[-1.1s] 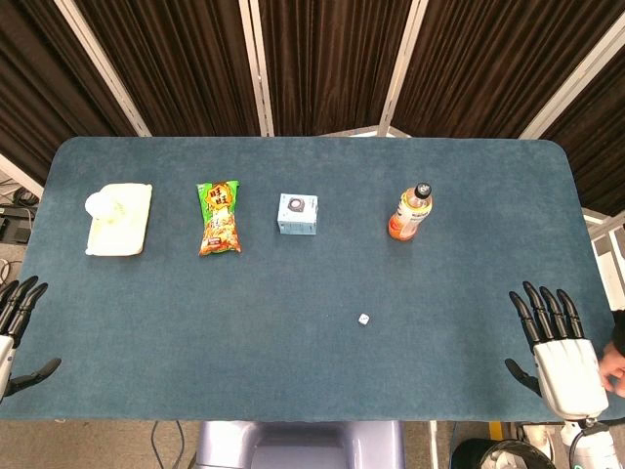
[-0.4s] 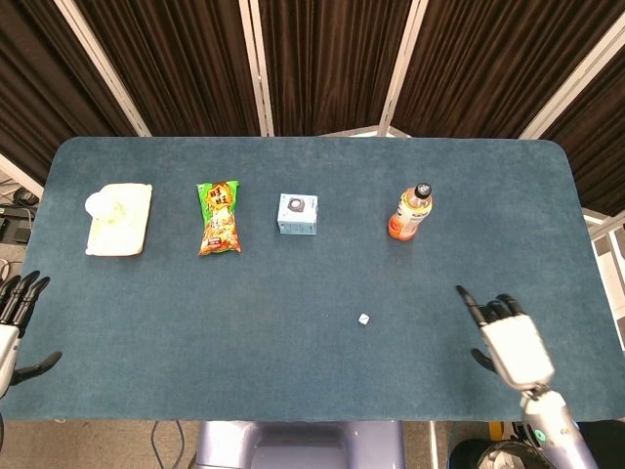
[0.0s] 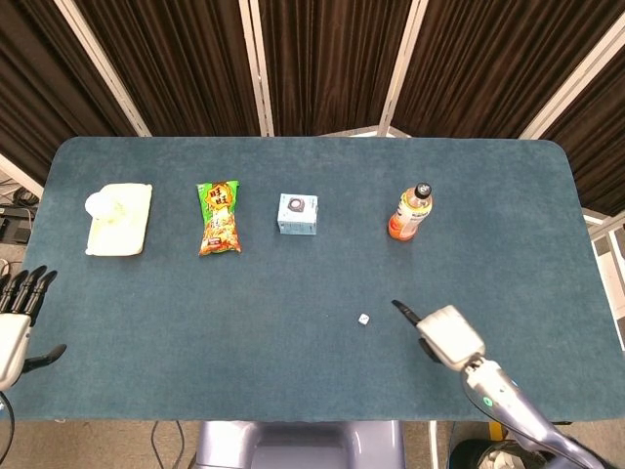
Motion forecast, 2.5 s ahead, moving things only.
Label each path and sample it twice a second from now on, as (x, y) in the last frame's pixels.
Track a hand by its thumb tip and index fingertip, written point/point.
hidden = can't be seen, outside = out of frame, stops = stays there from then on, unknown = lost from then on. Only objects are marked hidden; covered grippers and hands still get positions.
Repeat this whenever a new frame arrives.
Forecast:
left robot hand: (64, 346)/(56, 273) (68, 346)/(61, 272) (73, 346)/(68, 273) stops
right robot hand: (421, 340)/(394, 302) (410, 351)/(381, 317) (397, 351)/(367, 321) (391, 350)/(361, 320) (395, 348)/(365, 317) (403, 352)/(372, 322)

